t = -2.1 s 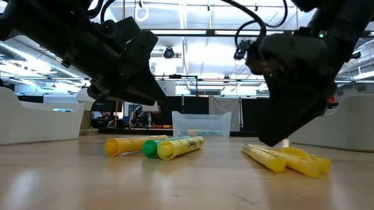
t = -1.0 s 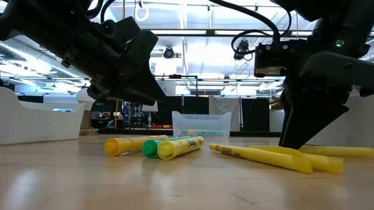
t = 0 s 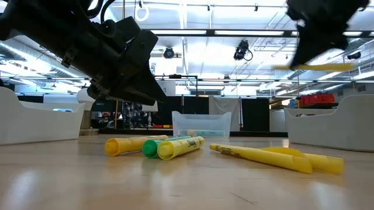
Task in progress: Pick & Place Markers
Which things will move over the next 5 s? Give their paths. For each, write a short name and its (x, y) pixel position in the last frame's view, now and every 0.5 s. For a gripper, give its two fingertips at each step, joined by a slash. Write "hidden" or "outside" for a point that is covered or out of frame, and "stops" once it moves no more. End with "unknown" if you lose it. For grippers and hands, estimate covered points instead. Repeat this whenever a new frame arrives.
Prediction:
robot's left gripper: (154, 102)/(165, 99) (154, 102)/(165, 99) (154, 103)/(165, 99) (154, 103)/(165, 99) (154, 102)/(165, 99) (159, 100)/(171, 96) (166, 111)/(177, 107) (160, 132)/(177, 128) (154, 140)/(167, 140) (148, 144)/(155, 144) (147, 147)/(149, 147)
robot's right gripper: (291, 68)/(292, 68) (331, 125)/(333, 125) (323, 132)/(328, 132) (314, 118)/(323, 121) (293, 69)/(296, 76) outside outside outside outside outside outside

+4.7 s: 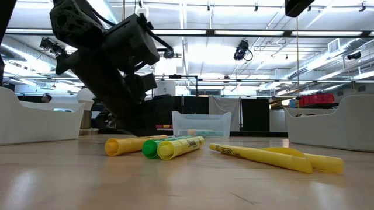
thin grey marker: hidden (205, 139) (214, 140) (222, 141) (232, 141) (243, 141) (254, 141) (267, 142) (275, 142) (264, 142) (244, 141)
thin grey marker: hidden hidden hidden (205, 139) (212, 140) (219, 140) (225, 140) (233, 141) (241, 141) (251, 141) (229, 141)
robot's left gripper: (149, 145)/(152, 145) (141, 139)/(143, 139) (114, 40)/(115, 38) outside outside outside (101, 51)/(110, 44) (132, 54)/(140, 45) stops
robot's right gripper: outside outside outside outside outside outside (235, 49)/(235, 59) (261, 112)/(261, 112) (285, 138)/(285, 138) (267, 139)/(267, 139) (246, 138)/(246, 138)

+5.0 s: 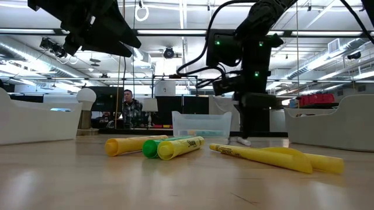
orange highlighter: (136, 145) (136, 145) (136, 145) (136, 145) (136, 145) (136, 145) (136, 145) (137, 145) (137, 145) (122, 142) (146, 121)
thin grey marker: (244, 141) (233, 141) hidden hidden hidden hidden hidden hidden hidden hidden hidden
robot's left gripper: (132, 54)/(140, 45) (142, 71)/(150, 66) (164, 128)/(165, 128) (175, 142)/(175, 142) (175, 143)/(176, 143) (178, 126)/(179, 126) (164, 60)/(164, 59) (139, 92)/(141, 87) (134, 133)/(145, 130) (130, 142)/(137, 143) (142, 132)/(145, 133)
robot's right gripper: (246, 138)/(246, 138) (230, 124)/(230, 124) (240, 141)/(240, 141) (228, 143)/(228, 143) (214, 139)/(214, 139) (216, 124)/(216, 124) (253, 43)/(253, 43) (260, 24)/(260, 24) (255, 28)/(255, 28) stops

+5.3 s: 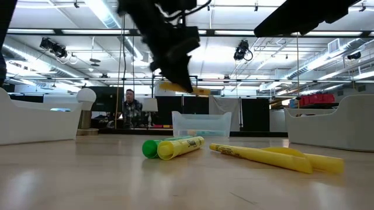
slim yellow highlighter: (263, 157) (263, 157) (263, 157) (263, 157) (263, 157) (263, 157) (263, 157) (262, 157) (260, 157) (259, 155) (246, 158)
orange highlighter: (185, 89) (195, 100) (204, 112) (199, 123) (191, 133) stops
robot's left gripper: (187, 93)/(189, 93) (193, 105)/(195, 105) (208, 116)/(210, 117) (205, 119)/(208, 119) (202, 103)/(206, 103) (206, 75)/(209, 74) (202, 72)/(205, 67) (194, 71)/(197, 66) (189, 75)/(193, 73) (191, 79)/(196, 77) (191, 79)/(196, 77)
robot's right gripper: (257, 34)/(257, 34) (259, 36)/(259, 36) (259, 35)/(259, 36) (259, 37)/(259, 37) (258, 39)/(258, 39) (258, 53)/(258, 53) (259, 44)/(259, 45) (255, 51)/(252, 60) (259, 120)/(251, 123) (266, 151)/(258, 146) (278, 160)/(274, 156)

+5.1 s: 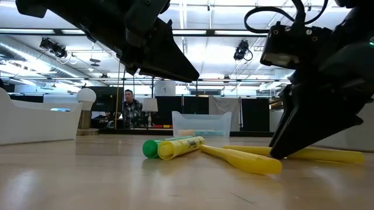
slim yellow highlighter: (295, 153) (301, 81) (344, 91) hidden hidden hidden hidden hidden hidden hidden hidden
green highlighter: (165, 146) (165, 146) (165, 146) (165, 146) (165, 146) (165, 146) (165, 146) (165, 146) (153, 143) (149, 142) (164, 100)
robot's left gripper: (191, 79)/(196, 77) (192, 79)/(196, 77) (193, 77)/(198, 75) (193, 77)/(198, 75) (193, 77)/(198, 75) (191, 82)/(198, 79) (172, 128)/(181, 125) (145, 128)/(160, 120) (156, 144)/(172, 138) (142, 152)/(148, 153) (154, 103)/(157, 103)
robot's right gripper: (278, 160)/(275, 156) (277, 93)/(278, 94) (351, 82)/(352, 83) (352, 124)/(355, 123) (312, 102)/(318, 104) outside outside/(260, 15) outside/(257, 19) outside/(254, 21) (262, 3)/(255, 24) (262, 5)/(255, 26)

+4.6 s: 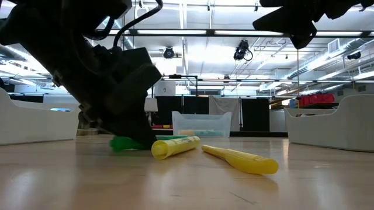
green highlighter: (148, 142) (168, 89) (194, 95) (191, 116) (192, 130) (196, 133) (199, 133) stops
robot's left gripper: (142, 152)/(146, 152) (166, 93)/(168, 93) (193, 95)/(195, 96) (196, 119)/(197, 121) (197, 122)/(198, 125) (196, 94)/(198, 96) (197, 95)/(199, 95) (190, 101)/(196, 99) (180, 126)/(193, 124) (179, 133)/(191, 133) (167, 138)/(178, 139)
robot's right gripper: (262, 5)/(255, 26) (261, 6)/(254, 26) (256, 12)/(253, 31) (256, 16)/(254, 36) (256, 19)/(255, 38) (256, 21)/(254, 39) (264, 14)/(260, 34) (251, 23)/(250, 39) (247, 27)/(247, 43) stops

